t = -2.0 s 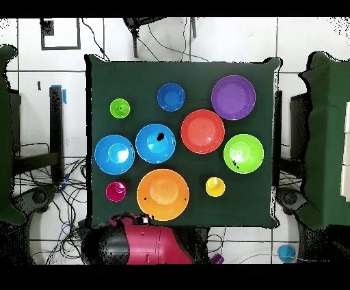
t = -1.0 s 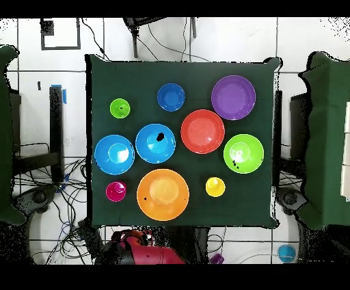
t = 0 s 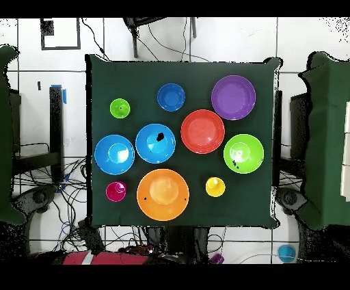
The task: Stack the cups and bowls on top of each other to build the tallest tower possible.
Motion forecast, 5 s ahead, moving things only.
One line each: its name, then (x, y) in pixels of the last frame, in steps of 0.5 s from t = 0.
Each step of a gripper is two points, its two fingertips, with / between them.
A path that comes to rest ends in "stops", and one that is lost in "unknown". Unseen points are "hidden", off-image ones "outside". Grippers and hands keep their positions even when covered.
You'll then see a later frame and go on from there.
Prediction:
gripper: (138, 246)/(148, 246) (137, 253)/(147, 252) (137, 248)/(147, 247) (137, 239)/(147, 238) (137, 234)/(146, 233) (138, 227)/(147, 227) (136, 226)/(146, 226) (133, 225)/(142, 226) (133, 225)/(142, 226) (130, 219)/(139, 220) (128, 214)/(137, 215)

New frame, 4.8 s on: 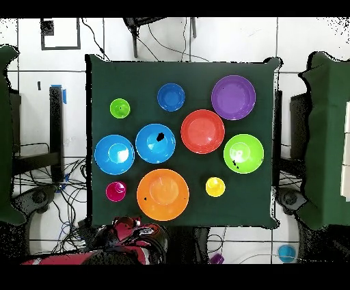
gripper: (128, 216)/(138, 216) (127, 213)/(137, 214) (127, 211)/(137, 212) (126, 209)/(136, 210) (127, 208)/(138, 209) (129, 207)/(139, 208) (129, 202)/(139, 203) (130, 197)/(140, 199) (132, 190)/(142, 192) stops

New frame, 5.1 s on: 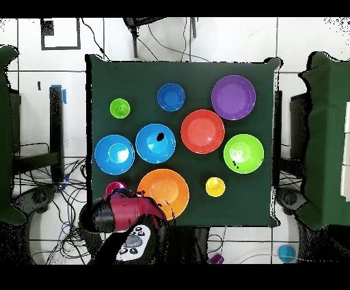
gripper: (131, 189)/(141, 191) (134, 189)/(144, 191) (137, 188)/(147, 190) (138, 186)/(148, 188) (138, 181)/(148, 184) (138, 179)/(148, 182) (139, 176)/(148, 179) (141, 170)/(151, 174) (141, 170)/(151, 173) (142, 171)/(153, 175) (144, 175)/(154, 178)

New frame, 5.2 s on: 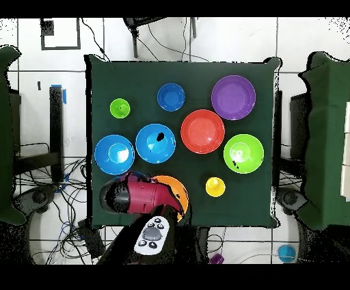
large orange bowl: (162, 201) (162, 201) (162, 201) (162, 201) (162, 201) (162, 201) (162, 201) (165, 198) (173, 190) (170, 196) (171, 195)

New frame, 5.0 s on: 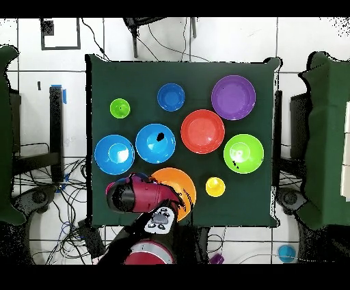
large orange bowl: (171, 195) (169, 184) (164, 184) (161, 185) (160, 185) (161, 182) (166, 174) (175, 163) (182, 152) (185, 146) (188, 142)
gripper: (150, 177)/(151, 178) (148, 171)/(149, 171) (144, 171)/(144, 171) (137, 175)/(137, 175) (137, 175)/(137, 175) (136, 171)/(136, 171) (141, 163)/(141, 163) (151, 149)/(151, 149) (156, 138)/(156, 138) (160, 130)/(160, 130) (162, 127)/(162, 127)

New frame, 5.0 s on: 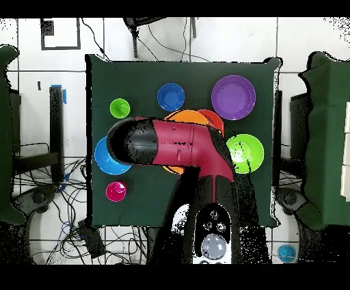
large orange bowl: (188, 142) (189, 138) (198, 127) (202, 126) (194, 125) (180, 127) (171, 134) (178, 146) (176, 155) (173, 158) (171, 160)
gripper: (163, 127)/(163, 127) (165, 123)/(165, 123) (176, 112)/(176, 112) (183, 112)/(183, 112) (174, 111)/(174, 111) (152, 112)/(152, 112) (148, 125)/(148, 125) (156, 139)/(156, 139) (154, 147)/(154, 147) (148, 150)/(148, 150) (148, 154)/(148, 154)

